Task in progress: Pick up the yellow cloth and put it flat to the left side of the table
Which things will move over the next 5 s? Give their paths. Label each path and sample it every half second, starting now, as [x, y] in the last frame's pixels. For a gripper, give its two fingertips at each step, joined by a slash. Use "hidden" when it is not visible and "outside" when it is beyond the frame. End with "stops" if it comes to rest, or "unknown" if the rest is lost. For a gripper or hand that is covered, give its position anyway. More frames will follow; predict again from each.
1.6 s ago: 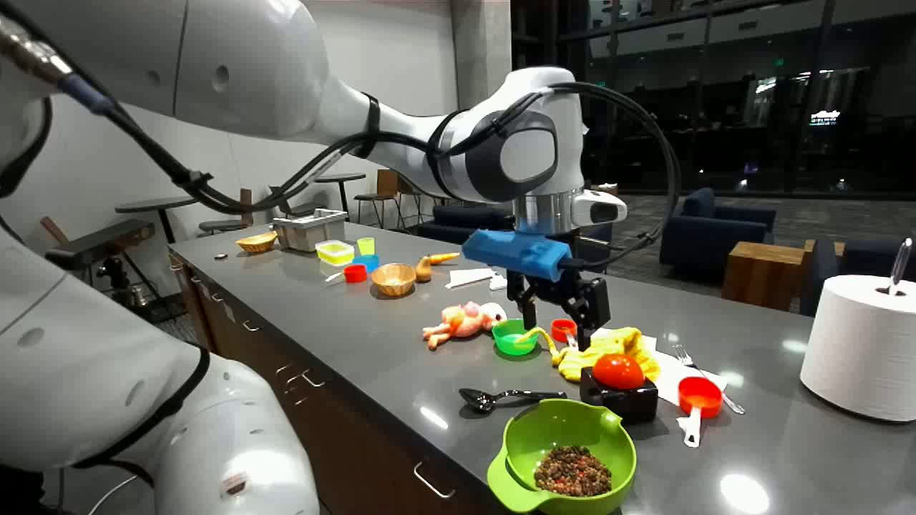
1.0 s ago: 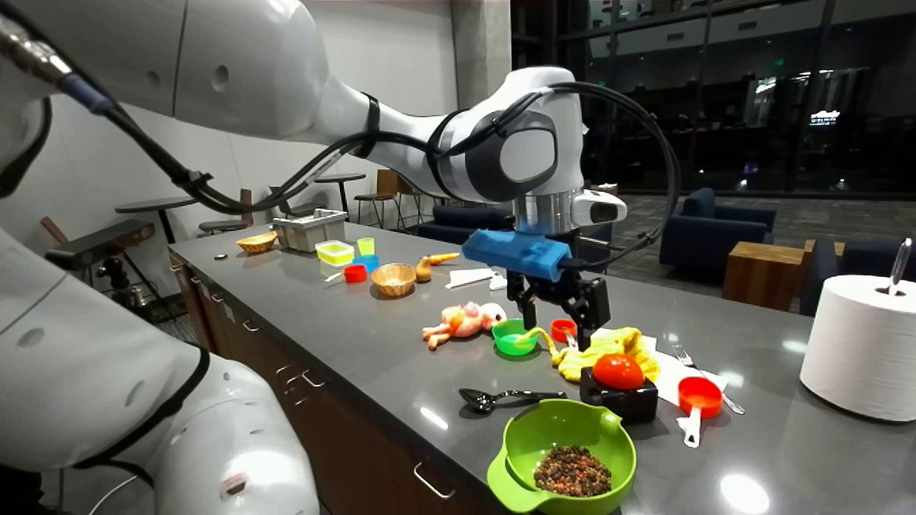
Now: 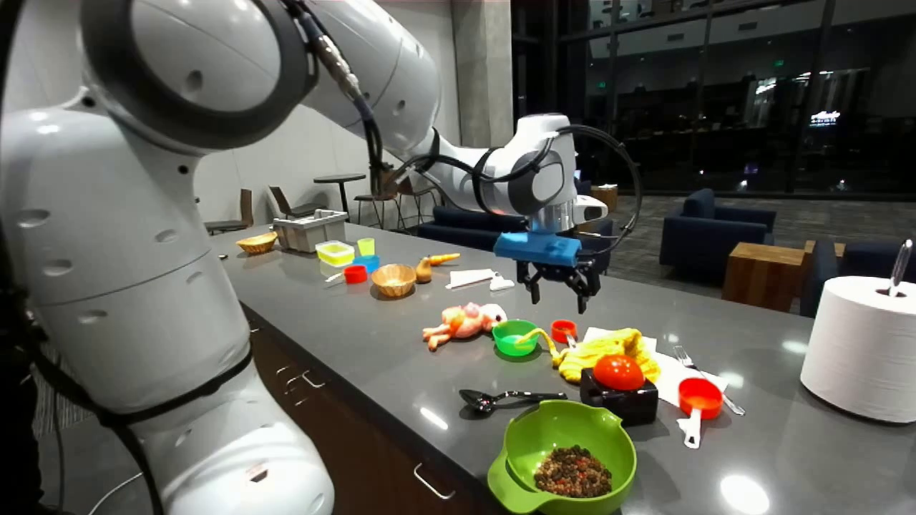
gripper: [580, 311]/[538, 303] [591, 317]/[550, 309] [601, 333]/[561, 325] [606, 348]/[565, 340] [611, 362]/[570, 352] [609, 362]/[569, 352] [609, 367]/[570, 357] [603, 366]/[579, 359] [593, 363]/[591, 363] [595, 362]/[593, 361] [606, 346]/[605, 345]

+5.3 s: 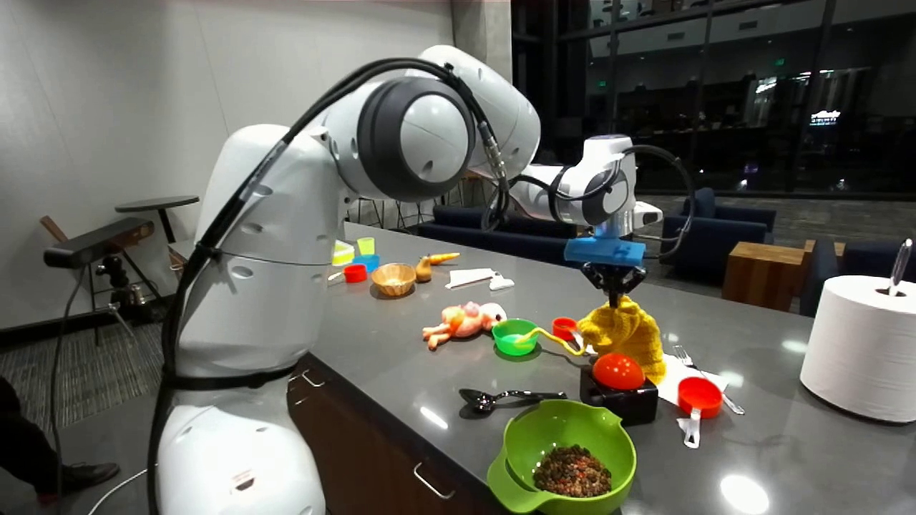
yellow knitted cloth: [623, 339] [617, 321] [590, 292] [530, 303] [470, 313] [414, 323] [413, 325] [418, 336] [429, 358] [437, 374] [438, 380]
gripper: [615, 307]/[614, 307] [613, 275]/[611, 275] [585, 243]/[583, 243] [512, 236]/[511, 236] [445, 263]/[444, 263] [403, 275]/[402, 274] [398, 279]/[397, 278] [409, 279]/[408, 279] [423, 288]/[422, 288] [445, 293]/[438, 292] [464, 288]/[441, 284]

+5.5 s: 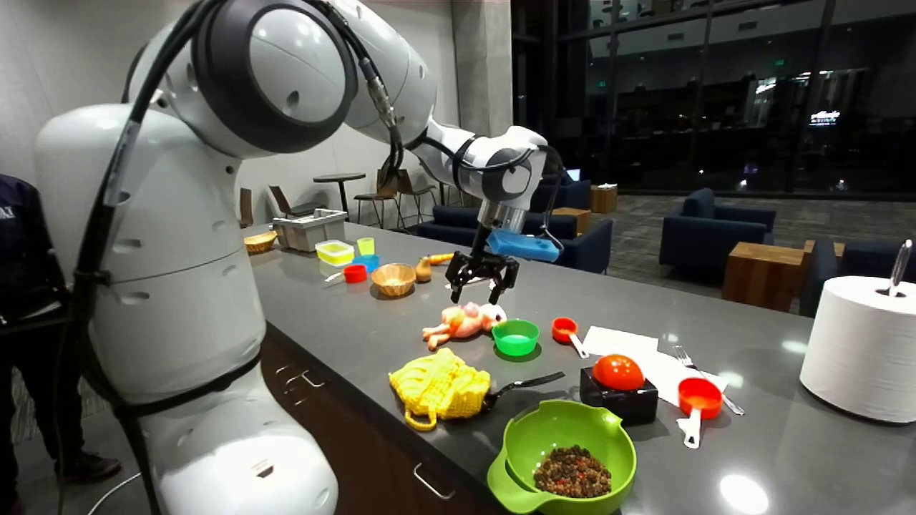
yellow knitted cloth: [439, 386] [439, 386] [439, 386] [439, 386] [439, 386] [439, 386] [440, 386] [442, 385] [441, 384] [439, 377] [434, 363]
gripper: [490, 304]/[455, 302] [504, 309]/[465, 310] [502, 314]/[463, 315] [468, 341]/[431, 344] [446, 356]/[410, 364] [422, 363]/[388, 373] [417, 367]/[387, 379] [420, 367]/[399, 378] [413, 369]/[408, 372] [411, 362]/[409, 363] [407, 336]/[406, 337]

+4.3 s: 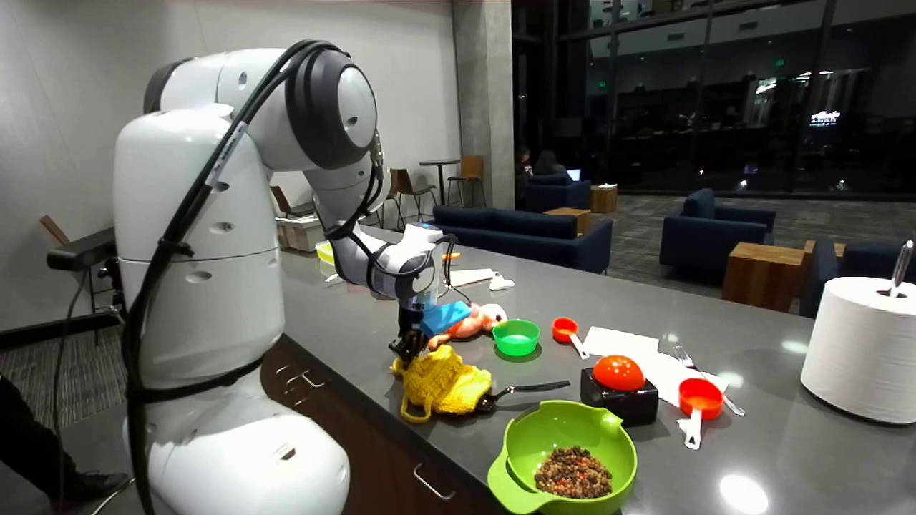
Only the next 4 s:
yellow knitted cloth: [441, 383] [436, 370] [431, 358] [423, 361] [415, 364] stops
gripper: [410, 368]/[408, 369] [411, 350]/[409, 351] [401, 321]/[399, 323] [388, 315]/[386, 317] [386, 328]/[378, 334] [399, 326]/[382, 338] [428, 329]/[407, 344] [464, 333]/[438, 347] [488, 321]/[455, 331]

